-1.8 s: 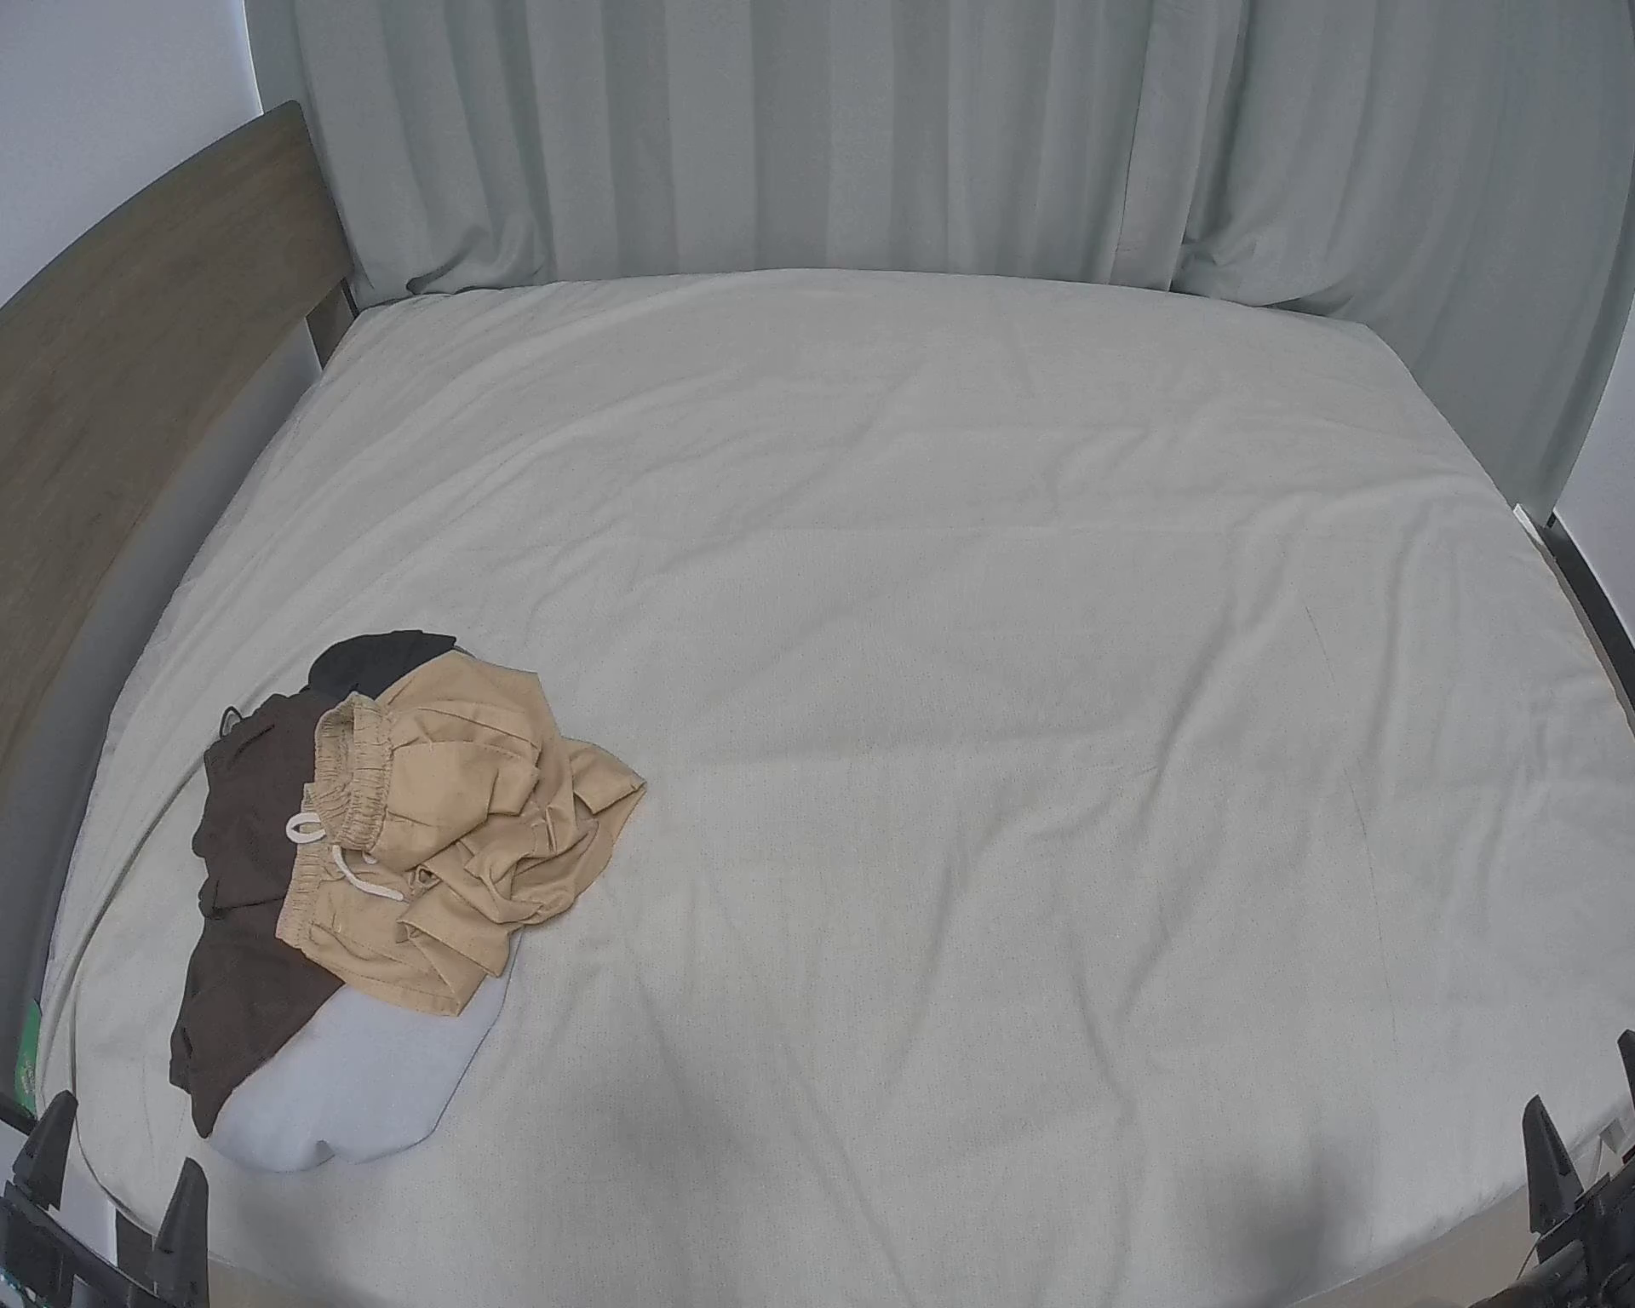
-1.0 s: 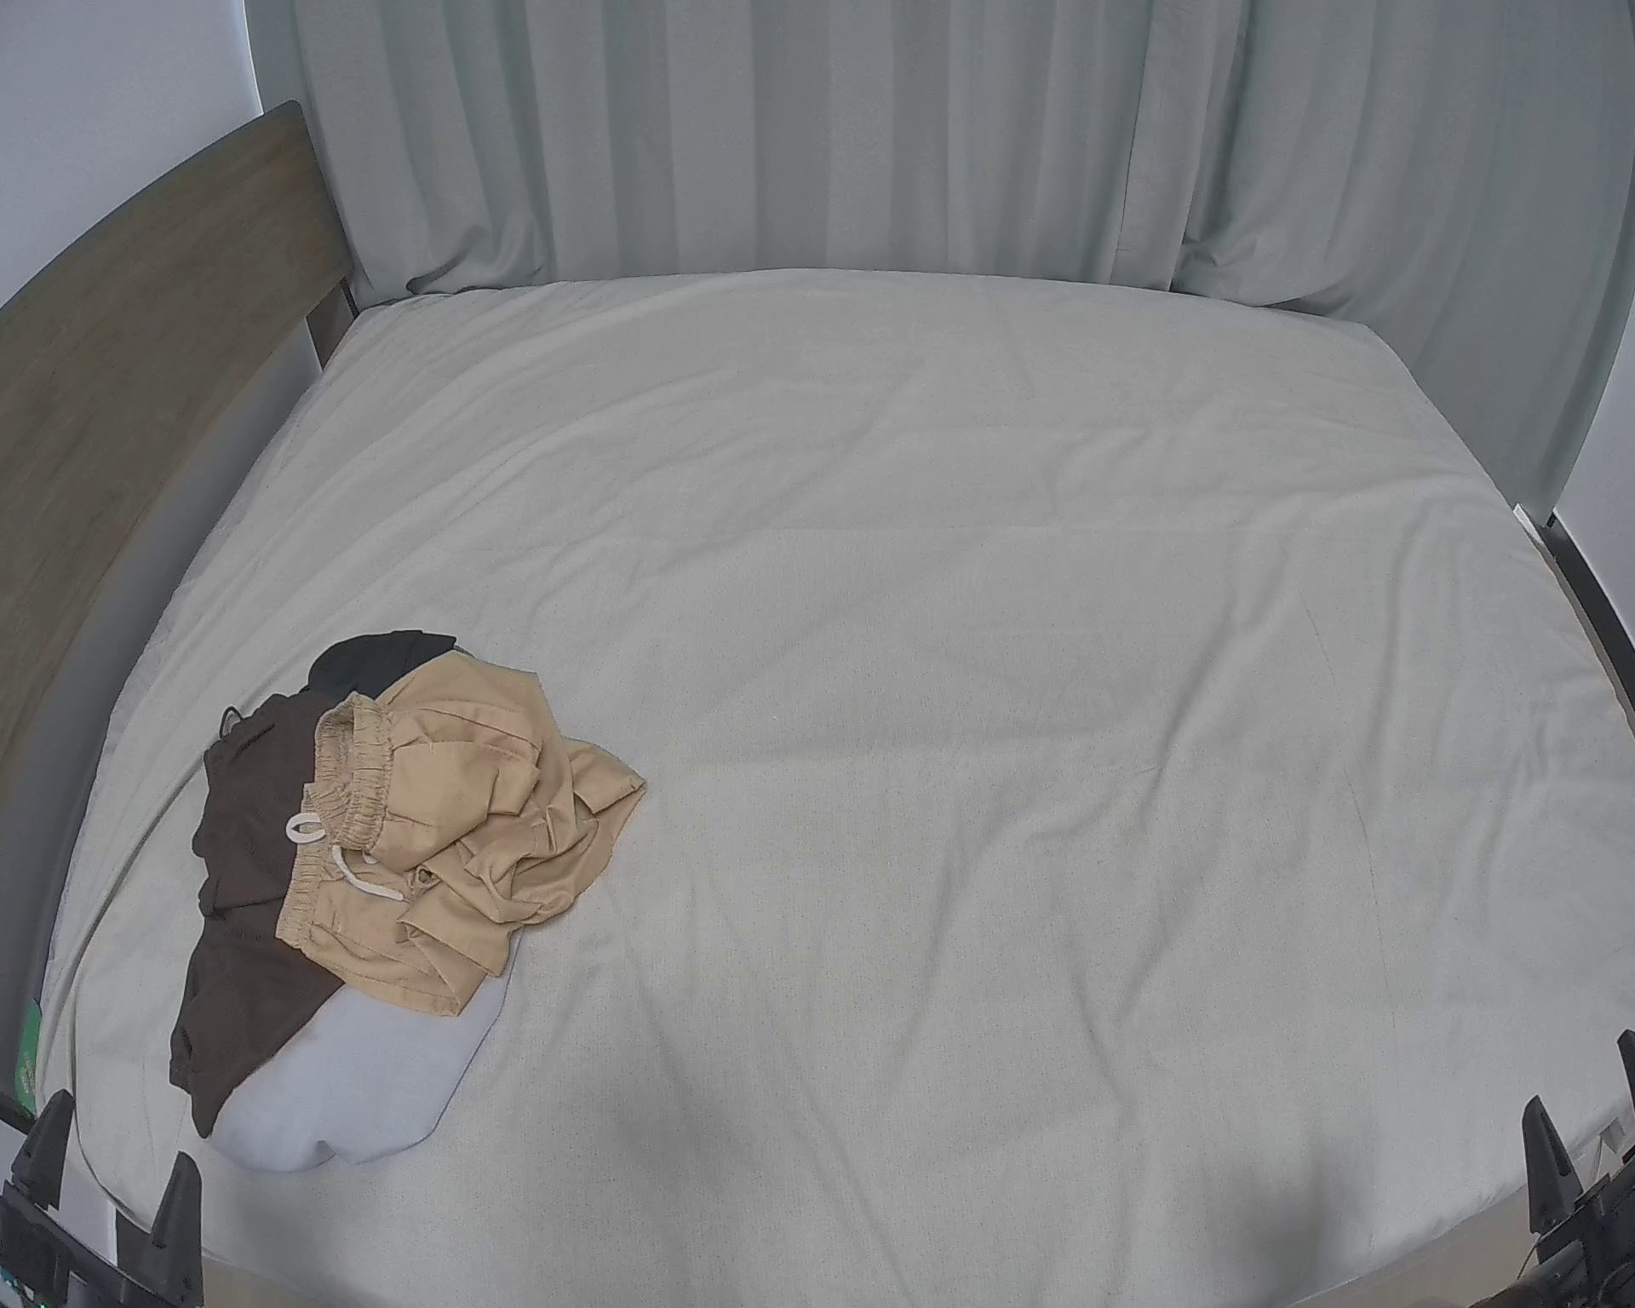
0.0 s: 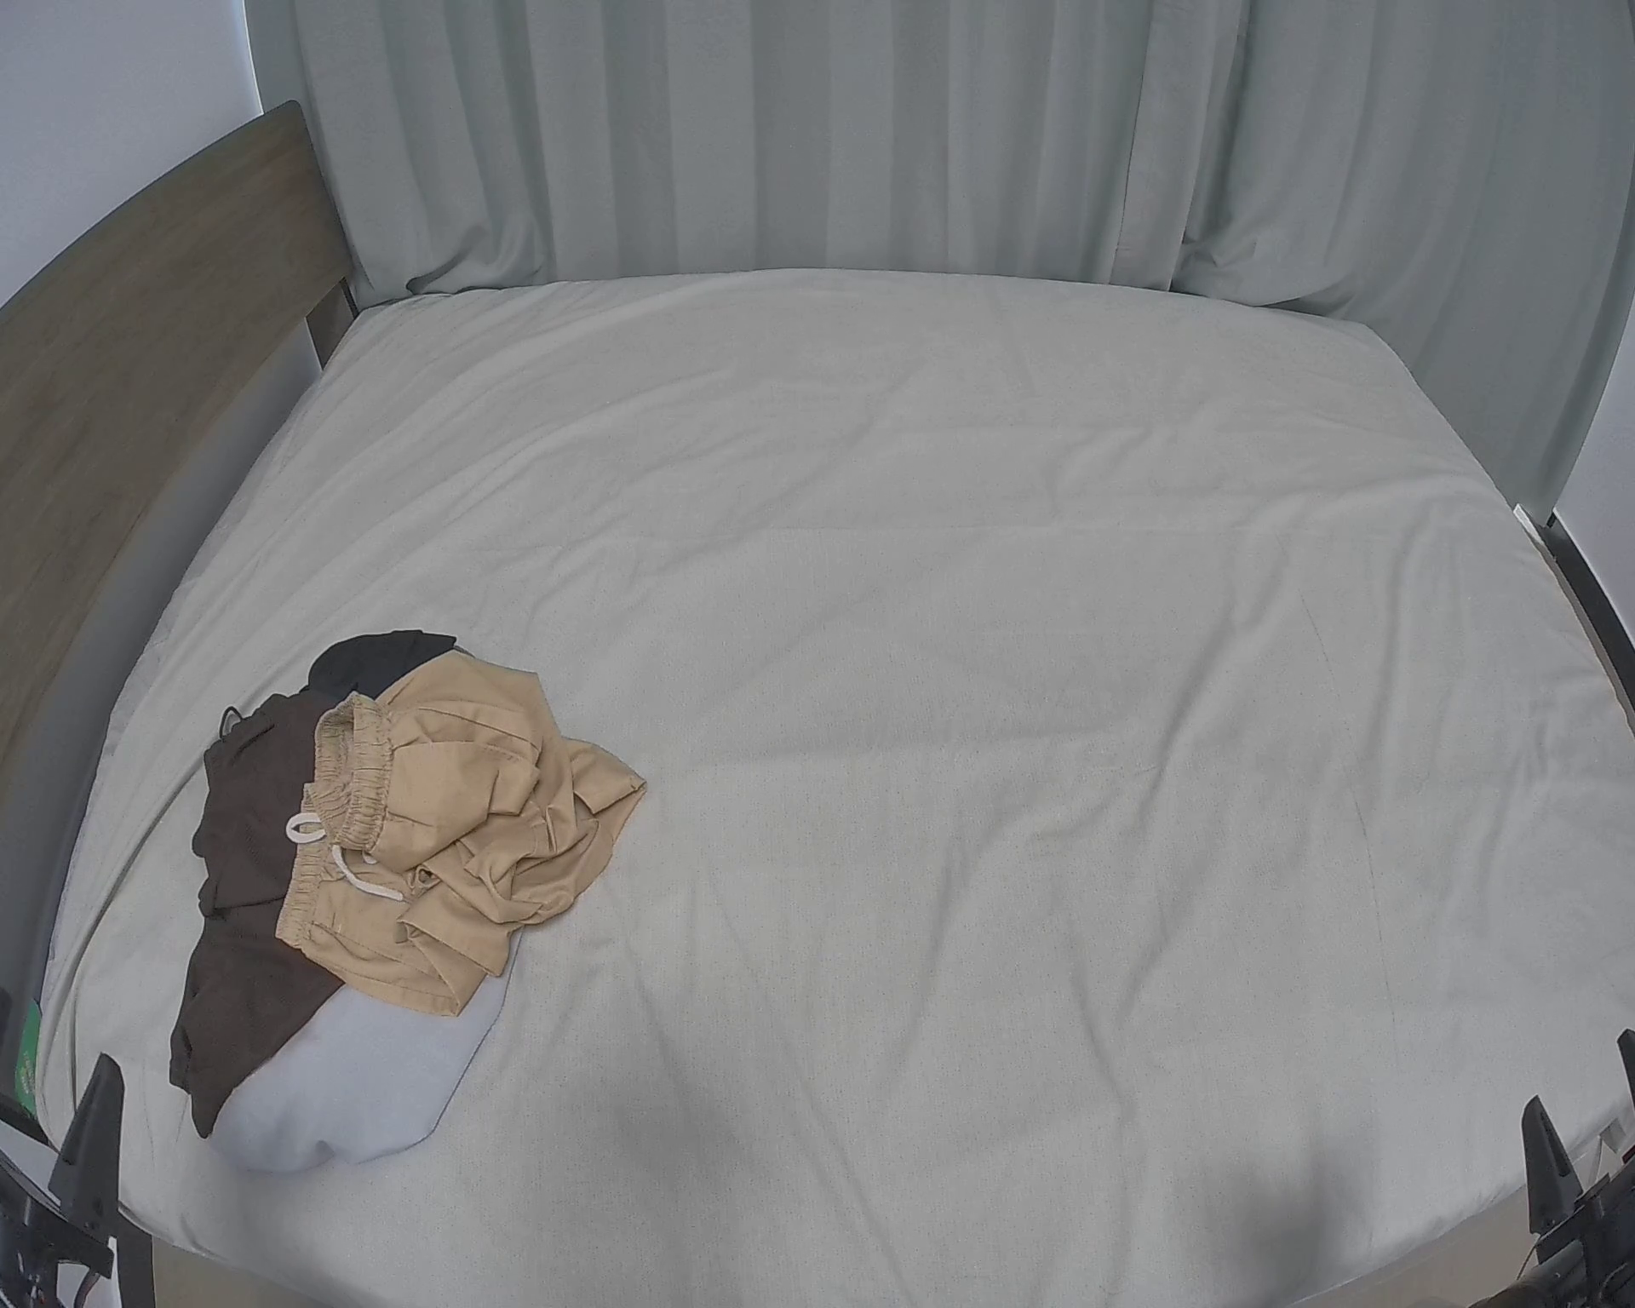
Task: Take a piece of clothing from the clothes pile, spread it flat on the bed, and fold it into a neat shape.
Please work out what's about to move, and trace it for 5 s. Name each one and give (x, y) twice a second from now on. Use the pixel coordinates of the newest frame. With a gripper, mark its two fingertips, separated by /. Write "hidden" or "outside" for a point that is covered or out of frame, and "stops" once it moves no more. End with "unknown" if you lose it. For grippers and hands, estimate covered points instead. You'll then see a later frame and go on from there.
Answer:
robot's left gripper: (11, 994)/(111, 1061) (46, 964)/(119, 1015) (132, 885)/(207, 909) (209, 853)/(284, 878) (225, 784)/(293, 781) (265, 769)/(337, 748) (287, 736)/(358, 706) (320, 748)/(388, 715) (327, 763)/(394, 728) (337, 761)/(404, 727) (351, 749)/(414, 708)

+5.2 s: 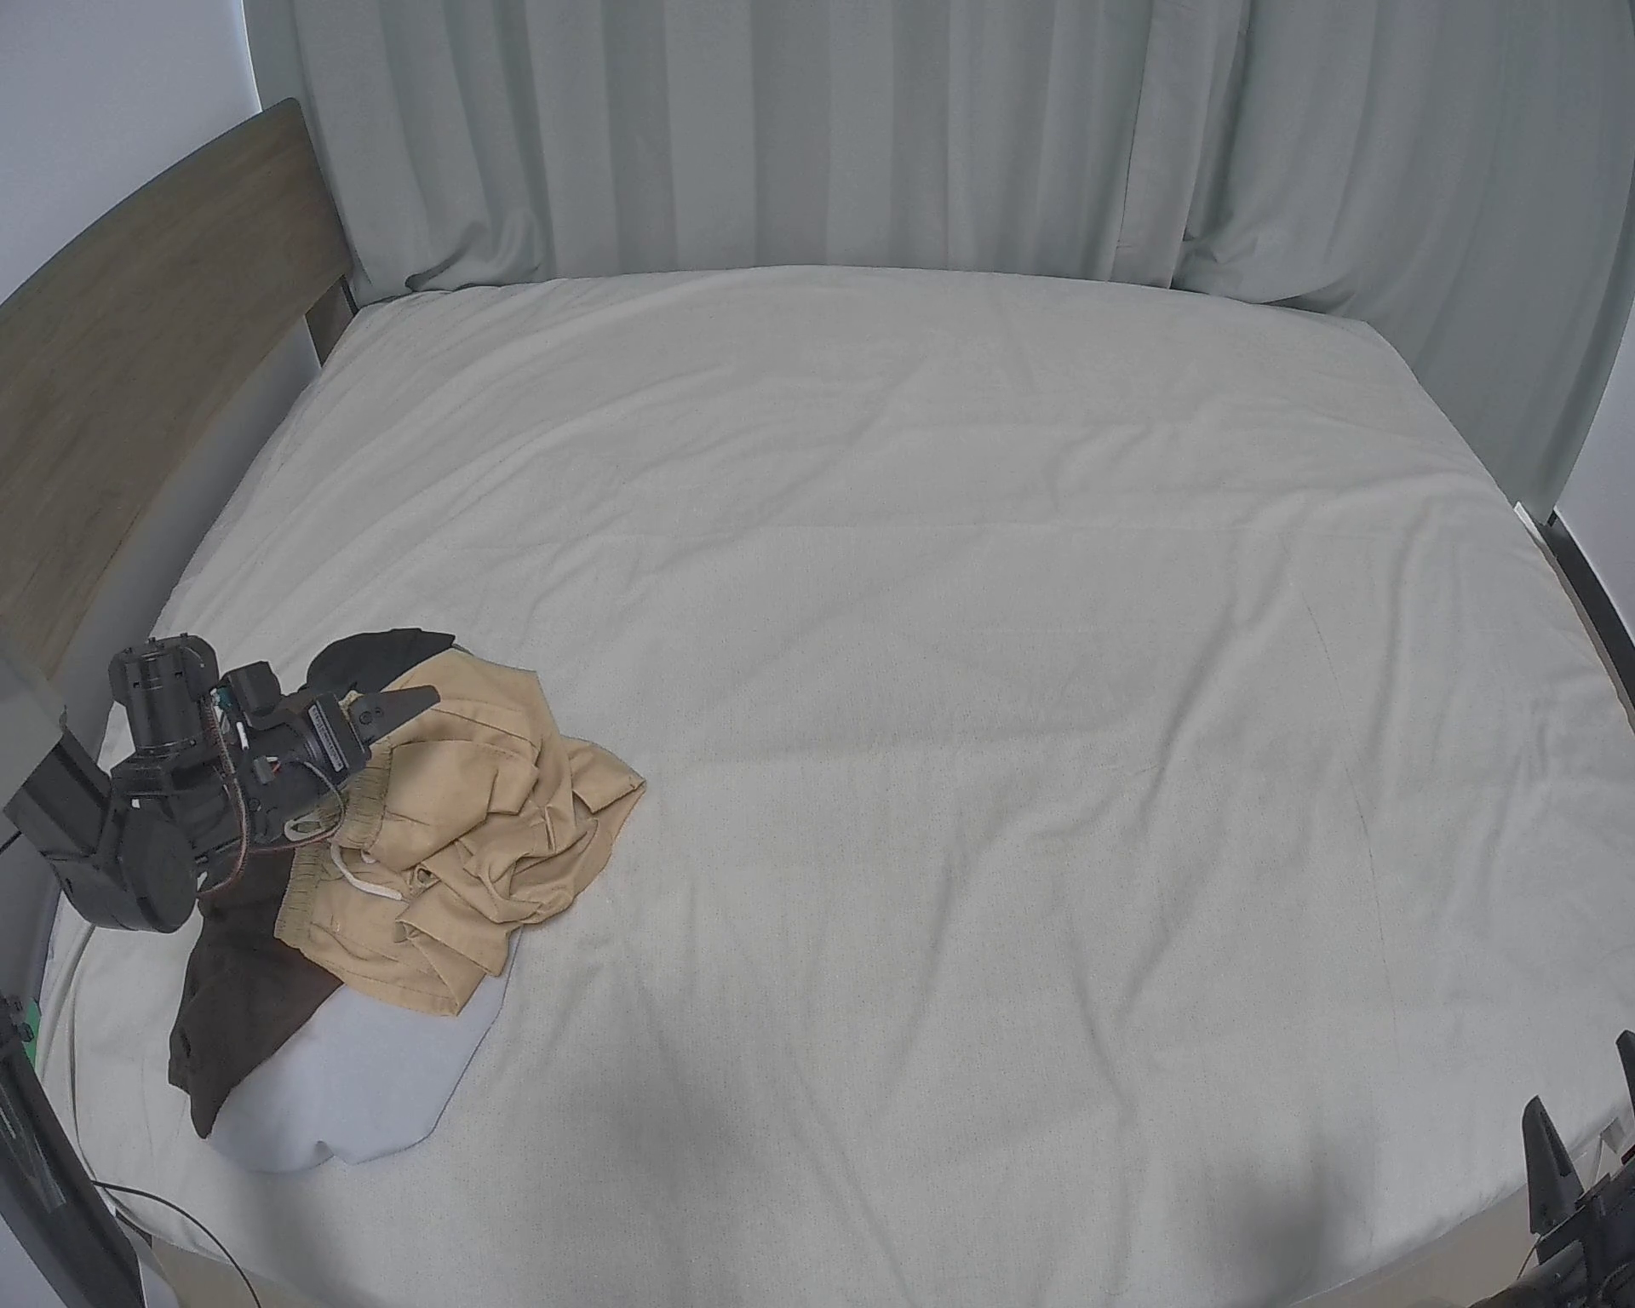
tan drawstring shorts: (450, 828) (450, 828) (452, 830) (457, 828) (470, 825) (493, 817) (516, 817) (605, 749) (595, 797) (621, 841) (792, 894)
robot's left gripper: (376, 748)/(436, 701) (398, 749)/(457, 703) (420, 738)/(423, 735) (421, 716)/(425, 713) (458, 700)/(462, 697) (455, 646)/(458, 641) (435, 542)/(436, 533) (392, 417)/(390, 406) (418, 501)/(417, 490) (535, 629)/(538, 620) (1017, 792)/(1026, 788)

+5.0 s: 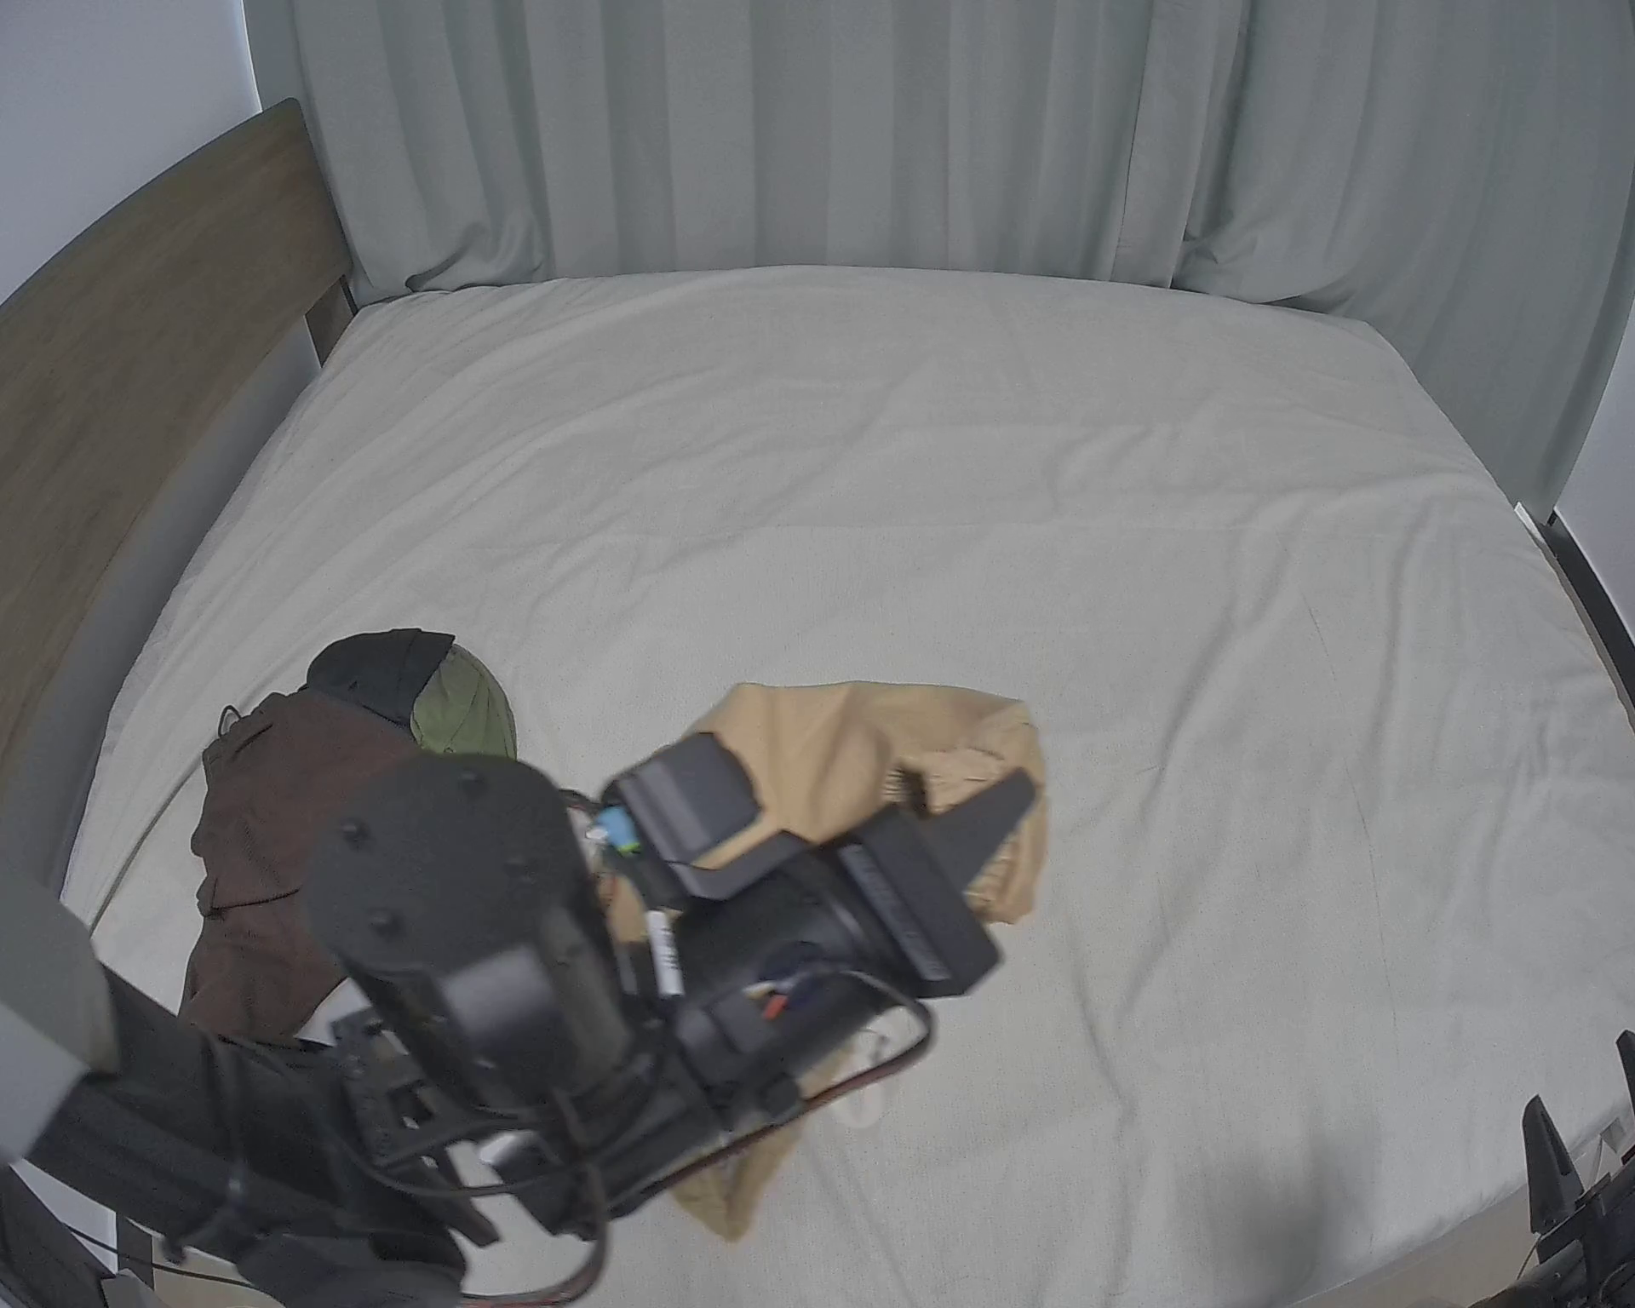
tan drawstring shorts: (792, 894) (1196, 841) (1117, 904) (966, 966) (948, 964) (928, 965) (906, 974) stops
robot's left gripper: (1017, 792)/(1026, 788) (1372, 465)/(1382, 453) (991, 666)/(999, 660) (781, 824)/(788, 824) (708, 807)/(715, 811) (584, 812)/(588, 818) (559, 872)/(563, 878) stops
robot's right gripper: (1536, 1098)/(1623, 1035) (1536, 1098)/(1623, 1035) (1536, 1098)/(1623, 1035) (1536, 1098)/(1623, 1035) (1536, 1099)/(1623, 1035) (1535, 1100)/(1623, 1035) (1531, 1103)/(1620, 1038) (1530, 1106)/(1620, 1035) outside outside (1502, 939)/(1563, 846)

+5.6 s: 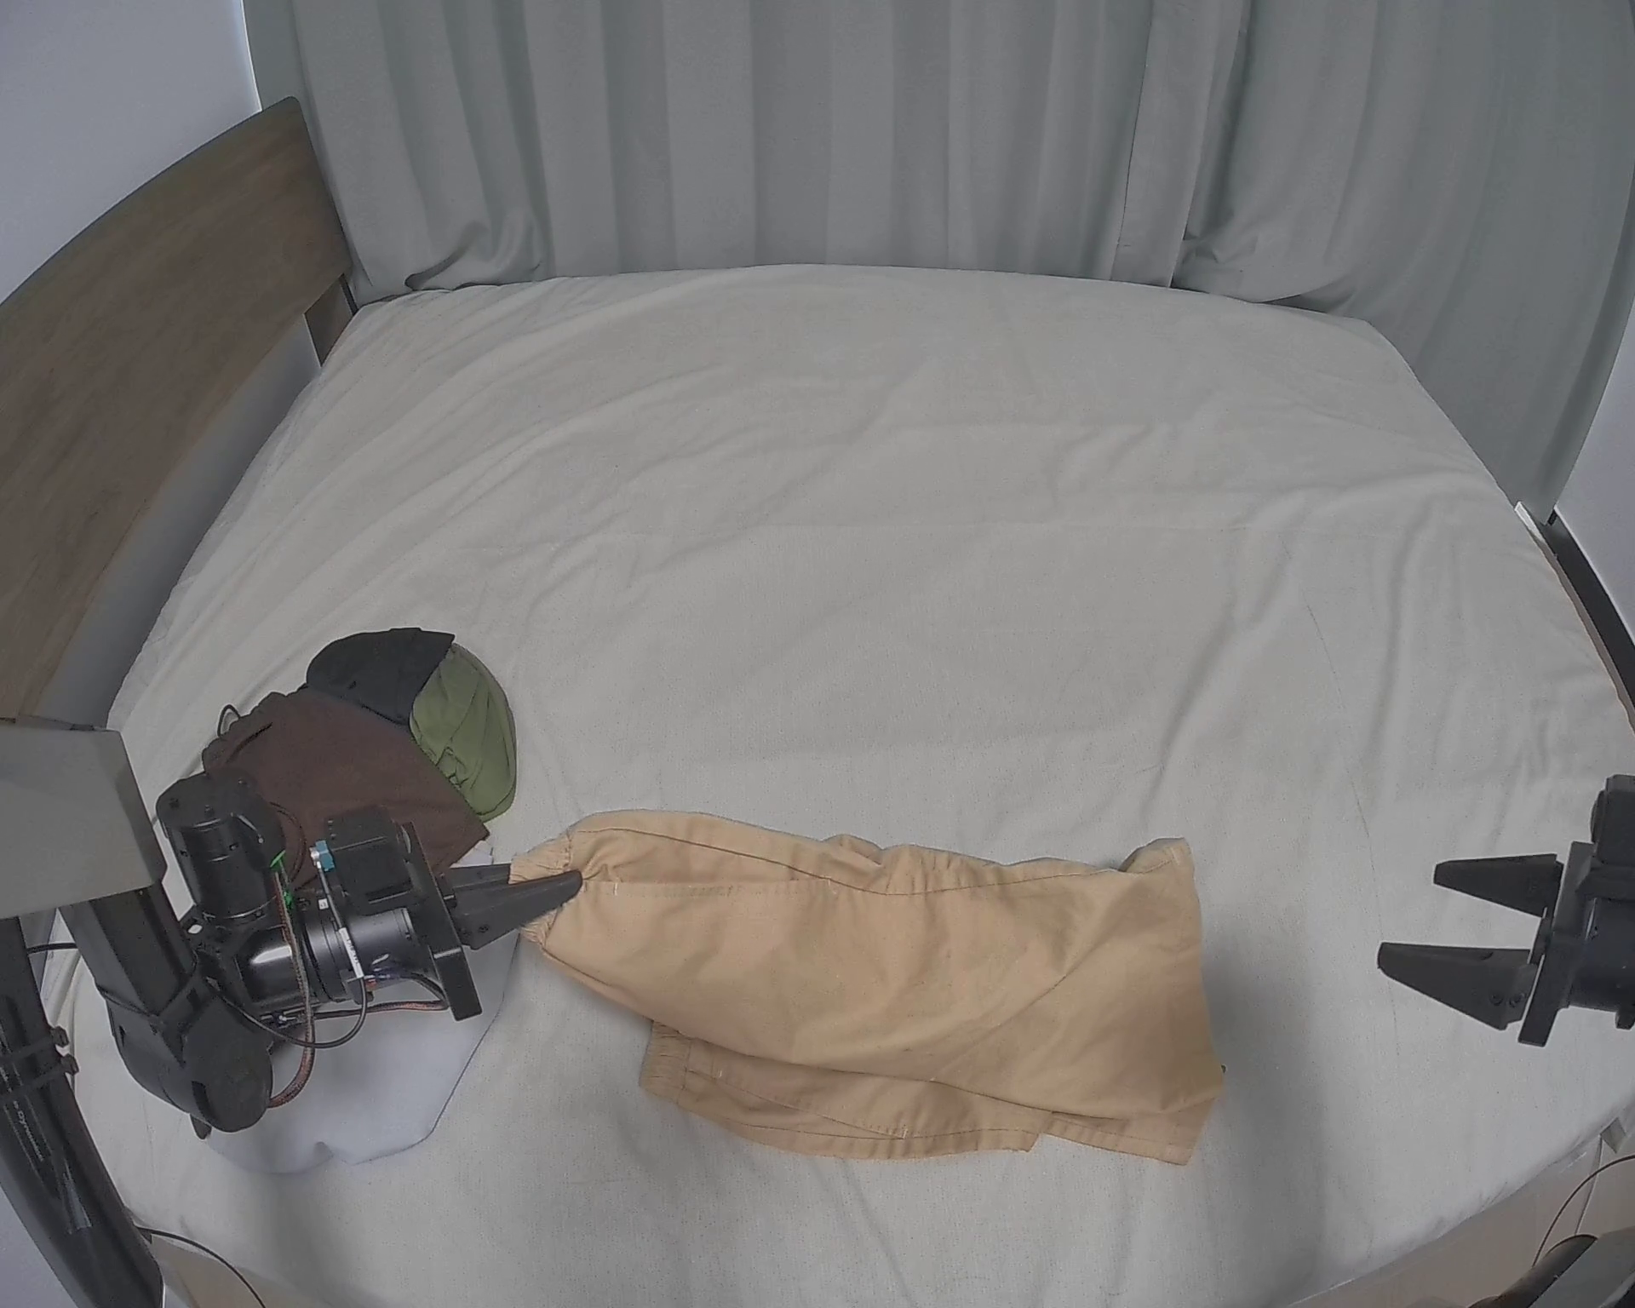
robot's left gripper: (575, 875)/(578, 881) (578, 880)/(582, 886) (576, 880)/(580, 886) (575, 879)/(578, 885) (574, 877)/(578, 883) (575, 876)/(578, 883) (575, 875)/(579, 882) (564, 863)/(568, 869) (539, 850)/(542, 855) (542, 870)/(546, 875) (546, 872)/(550, 877)
robot's right gripper: (1385, 946)/(1440, 867) (1316, 893)/(1365, 853) (1266, 837)/(1315, 822) (1210, 833)/(1262, 834) (1178, 839)/(1228, 854) (1159, 836)/(1204, 862) (1150, 828)/(1185, 853) (1166, 879)/(1168, 880) (1167, 960)/(1169, 959) (1140, 1004)/(1142, 1003) (1105, 970)/(1149, 956)

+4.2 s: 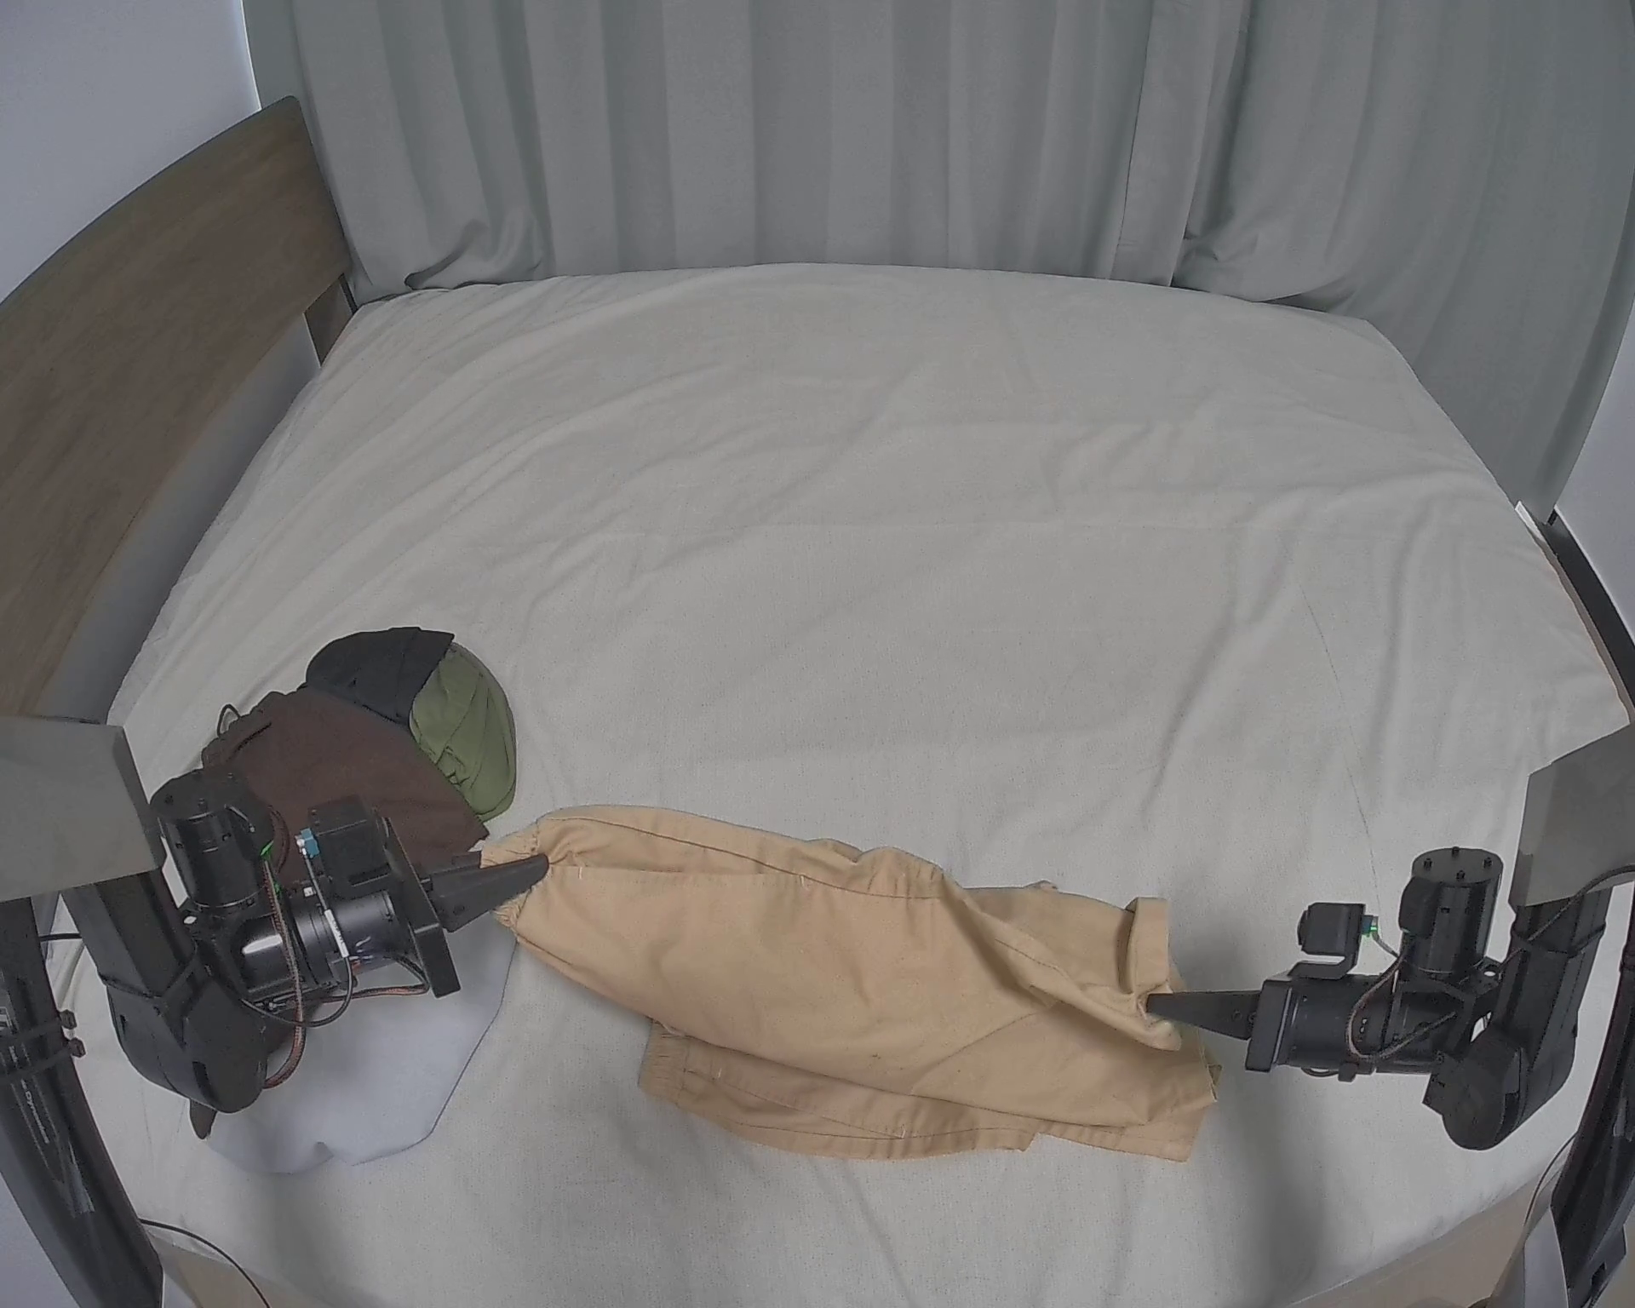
robot's left gripper: (539, 858)/(543, 864) (543, 871)/(547, 876) (546, 871)/(550, 877) (546, 867)/(550, 872) (546, 865)/(550, 870) (546, 865)/(549, 870) (545, 859)/(549, 865) (536, 825)/(540, 830) stops
robot's right gripper: (1151, 997)/(1153, 997) (1125, 994)/(1147, 987) (1097, 960)/(1140, 947) (1083, 970)/(1119, 947) (1102, 941)/(1129, 920) (1086, 986)/(1123, 959) (1116, 956)/(1117, 955) (1198, 856)/(1199, 856) (1192, 883)/(1193, 883) (1149, 932)/(1169, 915) (1124, 944)/(1152, 919)

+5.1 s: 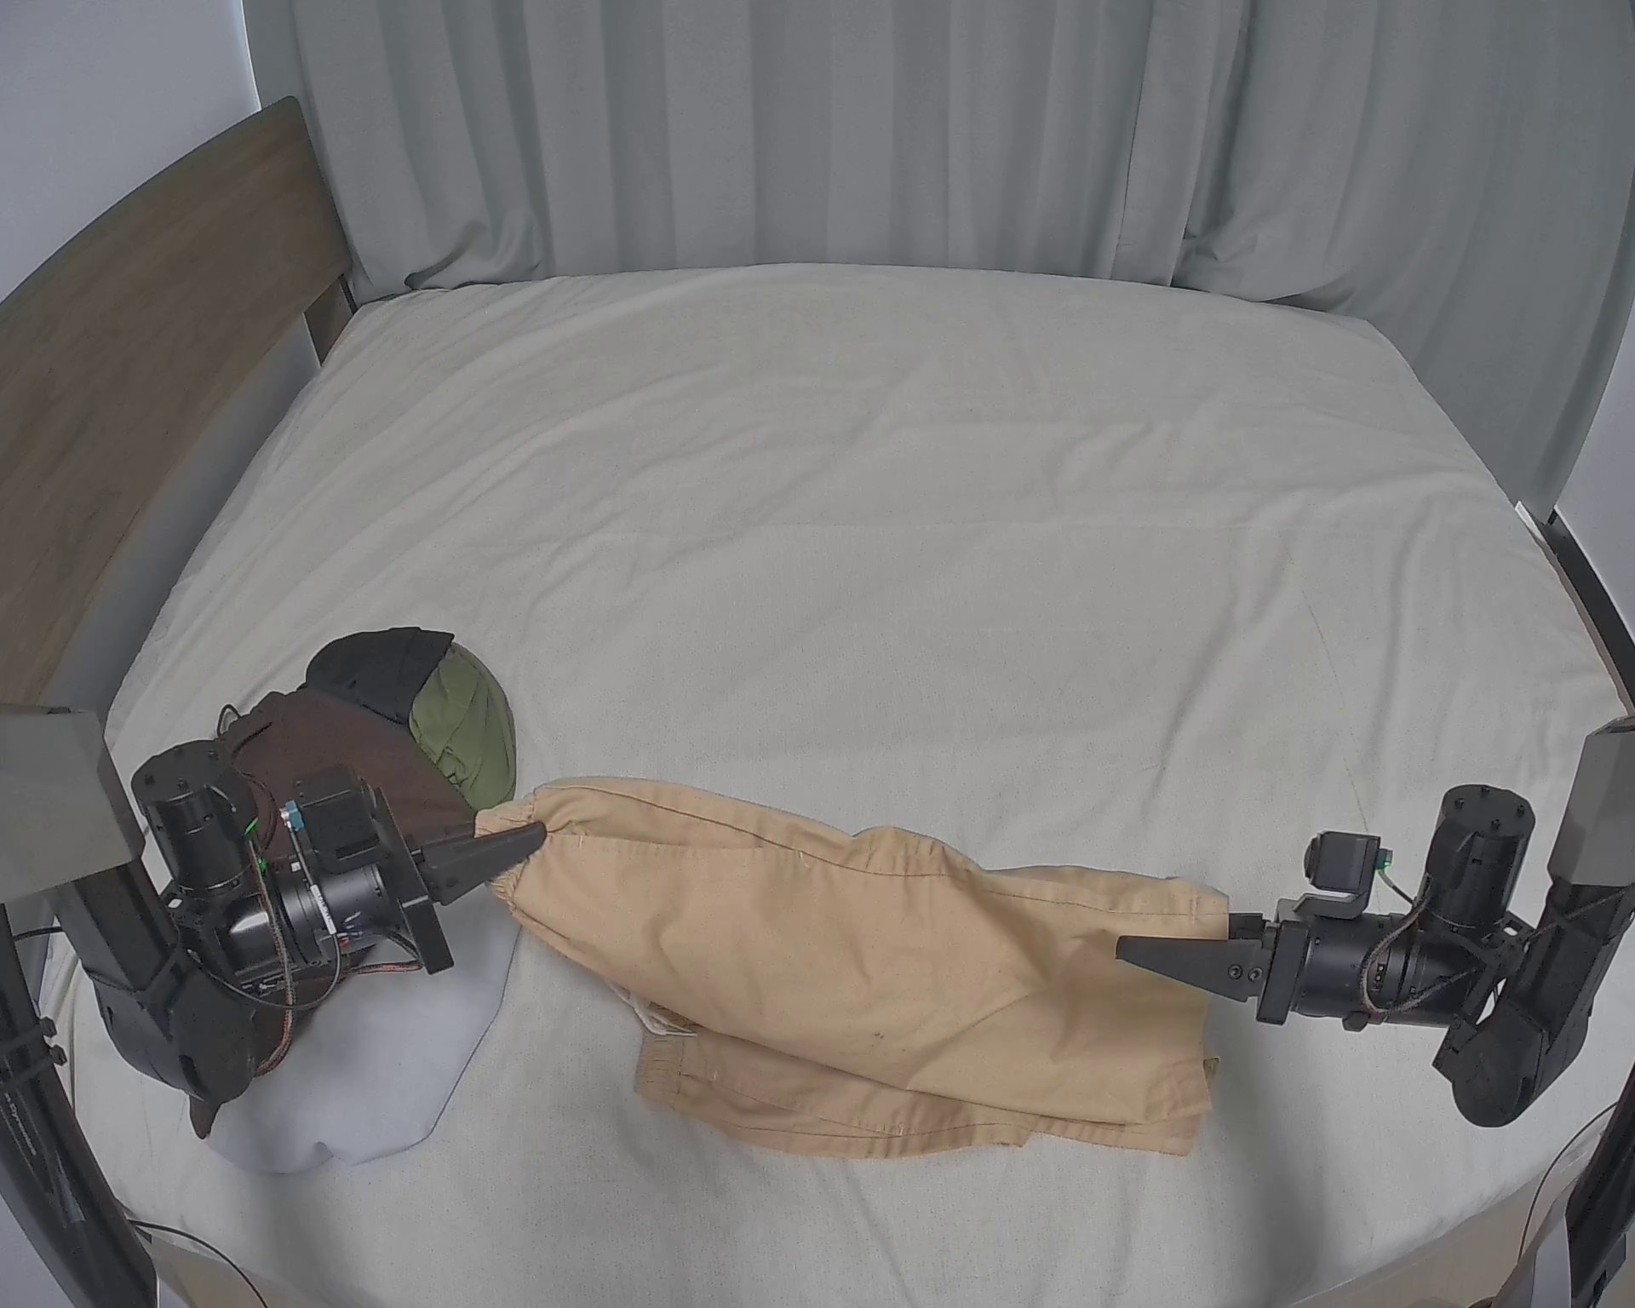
tan drawstring shorts: (879, 966) (878, 965) (877, 964) (875, 960) (868, 947) (850, 927) (843, 914) (845, 903) (844, 886) (841, 867) (836, 857)
robot's left gripper: (536, 826)/(540, 832) (536, 827)/(540, 832) (536, 825)/(539, 831) (541, 819)/(544, 825) (524, 787)/(527, 792) (489, 743)/(493, 747) (486, 733)/(489, 737) (492, 727)/(496, 731) (476, 694)/(479, 697) (457, 677)/(460, 680) (450, 667)/(453, 669)
robot's right gripper: (1121, 942)/(1150, 917) (1117, 932)/(1146, 910) (1124, 927)/(1126, 926) (1127, 906)/(1129, 905) (1139, 862)/(1140, 861) (1147, 815)/(1148, 814) (1154, 780)/(1156, 779) (1170, 739)/(1172, 737) (1190, 675)/(1192, 674) (1208, 644)/(1209, 644) (1217, 645)/(1219, 645)

